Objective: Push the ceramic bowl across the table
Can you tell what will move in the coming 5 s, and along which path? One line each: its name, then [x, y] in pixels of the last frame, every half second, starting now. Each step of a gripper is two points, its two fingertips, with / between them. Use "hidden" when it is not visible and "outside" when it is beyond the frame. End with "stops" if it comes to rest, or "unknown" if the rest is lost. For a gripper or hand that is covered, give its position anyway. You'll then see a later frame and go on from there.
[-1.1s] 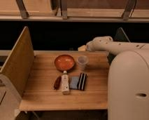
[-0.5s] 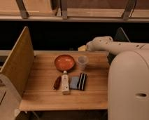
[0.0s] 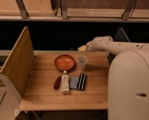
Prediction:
robot's right gripper: [79, 50]/[92, 48] [79, 50]/[92, 48] [82, 50]/[89, 49] [81, 47]/[82, 47] [69, 56]/[70, 56] [68, 60]/[68, 60] [64, 63]/[65, 63] [64, 67]/[65, 66] [65, 67]/[66, 67] [69, 72]/[70, 72] [71, 74]/[72, 74]

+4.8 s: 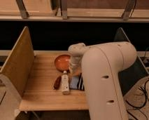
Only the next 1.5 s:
orange ceramic bowl: [65, 63] [65, 63] [63, 60] [58, 55]
robot's right gripper: [72, 73]/[73, 73] [69, 75]/[69, 74] [68, 71]/[68, 71] [63, 60]/[63, 60]

